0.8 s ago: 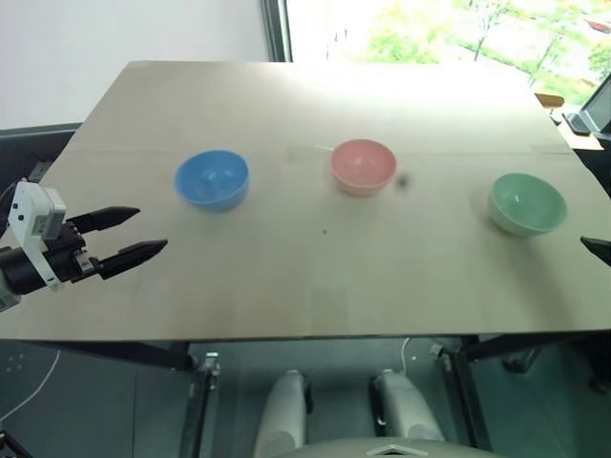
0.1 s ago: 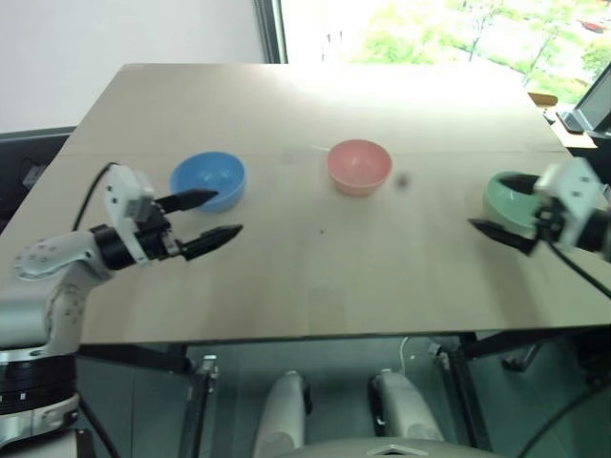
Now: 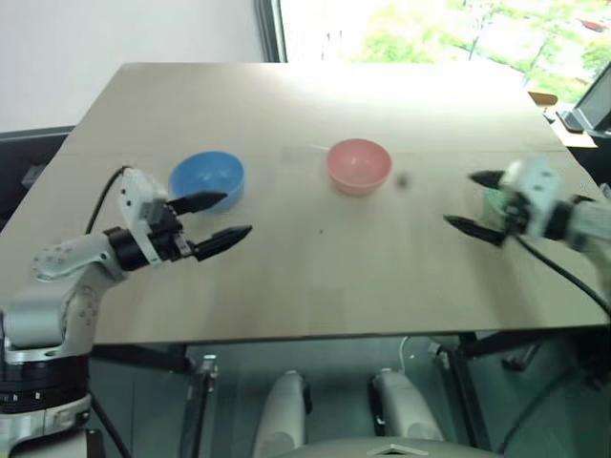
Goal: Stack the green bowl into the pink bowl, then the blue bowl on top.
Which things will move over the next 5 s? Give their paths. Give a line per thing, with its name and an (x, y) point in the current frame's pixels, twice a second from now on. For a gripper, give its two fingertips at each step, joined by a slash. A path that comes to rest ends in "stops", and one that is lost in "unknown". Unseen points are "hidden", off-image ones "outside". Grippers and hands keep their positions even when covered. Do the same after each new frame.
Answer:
pink bowl: (359, 167) (359, 167) (354, 162) (337, 182) (327, 198) stops
green bowl: (522, 202) (524, 202) (525, 202) (525, 202) (526, 202) (527, 202) (528, 202) (494, 165) (341, 162) (333, 183) (330, 192)
left gripper: (228, 195)/(252, 227) (238, 198)/(266, 231) (237, 201)/(267, 234) (233, 200)/(264, 232) (242, 200)/(271, 234) (265, 203)/(288, 240) (289, 206)/(306, 247) (287, 203)/(305, 242) (251, 181)/(281, 211) (226, 188)/(255, 212) (215, 187)/(239, 214)
right gripper: (468, 177)/(443, 217) (387, 179)/(378, 203) (347, 183)/(344, 195) (336, 205)/(336, 225) (357, 212)/(359, 248) (419, 211)/(417, 239) (481, 210)/(476, 230) (462, 179)/(454, 188) (327, 181)/(316, 195) (359, 161)/(341, 191) (375, 150)/(356, 191)

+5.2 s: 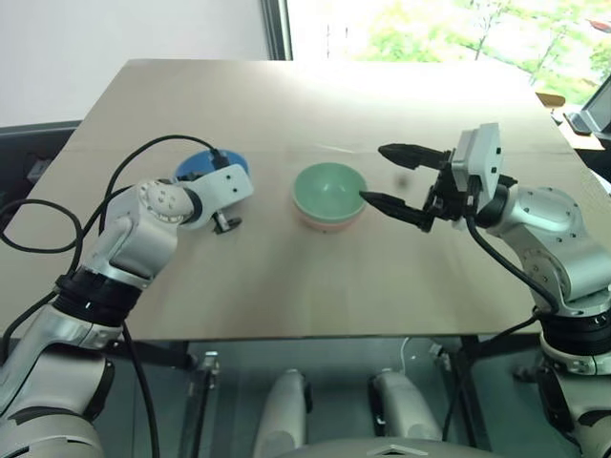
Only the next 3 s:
blue bowl: (213, 178) (209, 176) (291, 124) (335, 146) (335, 190) stops
left gripper: (214, 185)/(235, 216) (221, 194)/(231, 209) (299, 160)/(308, 169) (330, 177)/(338, 190) (332, 166)/(335, 190) (288, 179)/(297, 200) (272, 194)/(284, 213)
right gripper: (378, 149)/(359, 193) (384, 157)/(366, 200) (436, 179)/(413, 219) (475, 192)/(446, 230) (463, 182)/(432, 226) (459, 183)/(429, 228) (464, 181)/(433, 225)

